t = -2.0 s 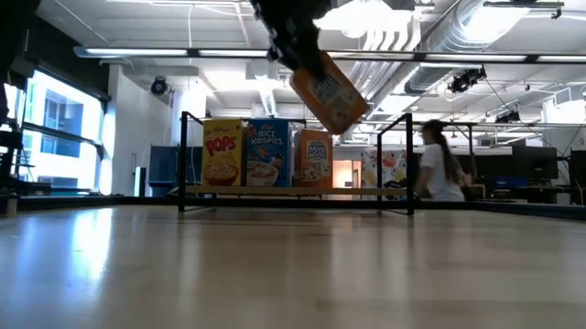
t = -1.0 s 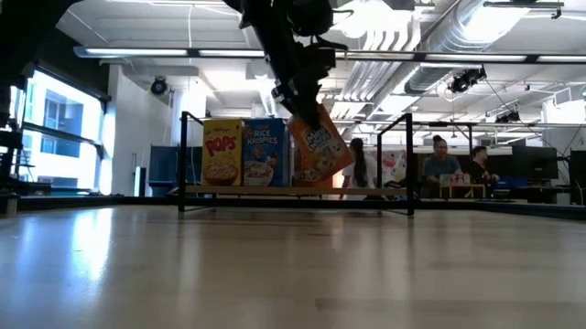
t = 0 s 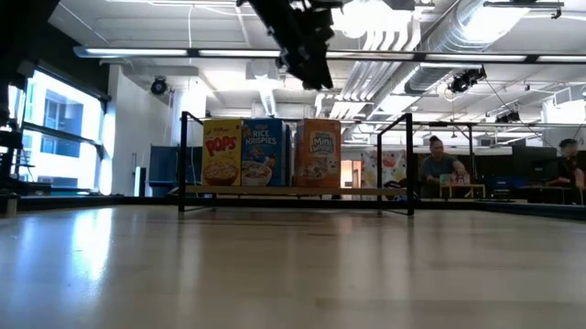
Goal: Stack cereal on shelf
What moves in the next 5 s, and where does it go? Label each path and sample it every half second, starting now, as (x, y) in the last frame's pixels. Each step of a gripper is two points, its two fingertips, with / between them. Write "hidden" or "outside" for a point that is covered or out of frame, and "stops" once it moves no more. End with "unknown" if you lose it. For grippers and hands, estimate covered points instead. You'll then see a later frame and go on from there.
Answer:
robot's left gripper: (319, 91)/(329, 89) (265, 38)/(267, 36) (203, 13)/(204, 13) outside stops
robot's right gripper: outside outside (343, 65)/(343, 65) (322, 132)/(322, 132) (314, 145)/(314, 145) (306, 153)/(306, 153) (304, 161)/(304, 161) (319, 174)/(319, 174) (320, 172)/(320, 172) (327, 129)/(327, 129) (332, 117)/(332, 117)

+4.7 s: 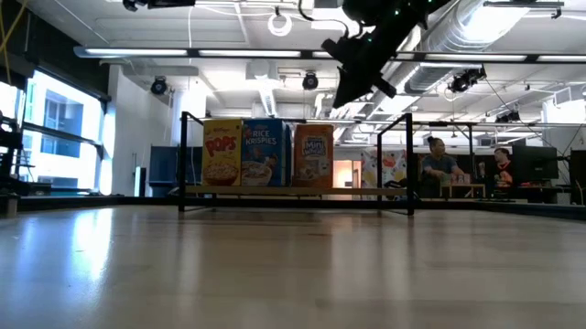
robot's left gripper: (195, 2)/(195, 2) (197, 5)/(197, 5) (202, 11)/(202, 11) (201, 11)/(201, 11) (201, 11)/(201, 11) (201, 11)/(201, 11) outside outside outside outside outside
robot's right gripper: (334, 109)/(334, 109) (332, 130)/(332, 130) (330, 137)/(330, 137) (335, 134)/(335, 134) (337, 135)/(337, 135) (329, 131)/(329, 131) (359, 112)/(359, 112) (327, 44)/(327, 44) (330, 26)/(330, 26) stops

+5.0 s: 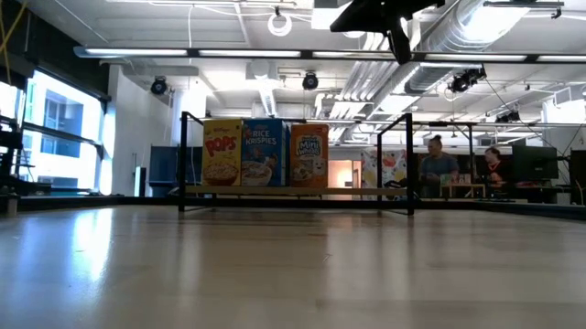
orange Mini-Wheats cereal box: hidden hidden hidden hidden hidden hidden hidden (141, 21) (229, 48) (294, 99) (311, 133)
robot's left gripper: outside outside outside outside outside outside outside outside (232, 34)/(227, 32) (302, 86)/(300, 87) (309, 126)/(308, 129)
robot's right gripper: (330, 27)/(330, 27) (333, 35)/(333, 35) (338, 47)/(338, 47) (345, 59)/(345, 60) (349, 65)/(349, 65) (349, 65)/(349, 65) (349, 66)/(349, 66) (333, 43)/(333, 43) outside outside outside

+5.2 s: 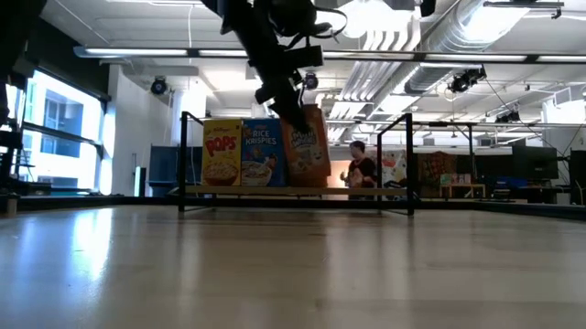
orange Mini-Wheats cereal box: (305, 143) (305, 148) (306, 151) (309, 150) (313, 153) (313, 153) (313, 153) (311, 153) stops
robot's left gripper: (307, 128)/(306, 131) (309, 126)/(308, 130) (311, 121)/(310, 128) (313, 118)/(312, 125) (309, 116)/(308, 124) (296, 46)/(299, 42) outside outside outside outside outside
robot's right gripper: outside outside outside outside outside outside (345, 88)/(345, 88) (337, 139)/(337, 139) (334, 134)/(334, 134) (338, 107)/(338, 107) (342, 58)/(342, 58)

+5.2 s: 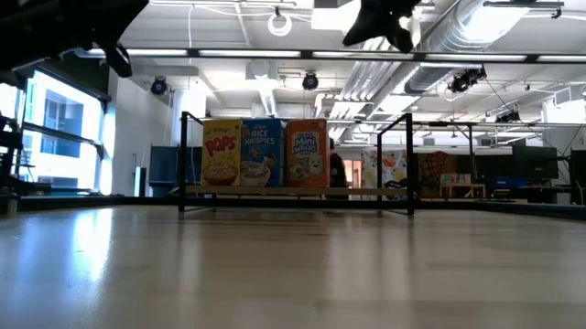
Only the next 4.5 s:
robot's left gripper: outside outside (148, 5)/(148, 5) (148, 24)/(148, 24) (145, 73)/(145, 73) stops
robot's right gripper: (343, 44)/(343, 44) (378, 28)/(378, 28) (439, 44)/(439, 44) (451, 89)/(451, 89) stops

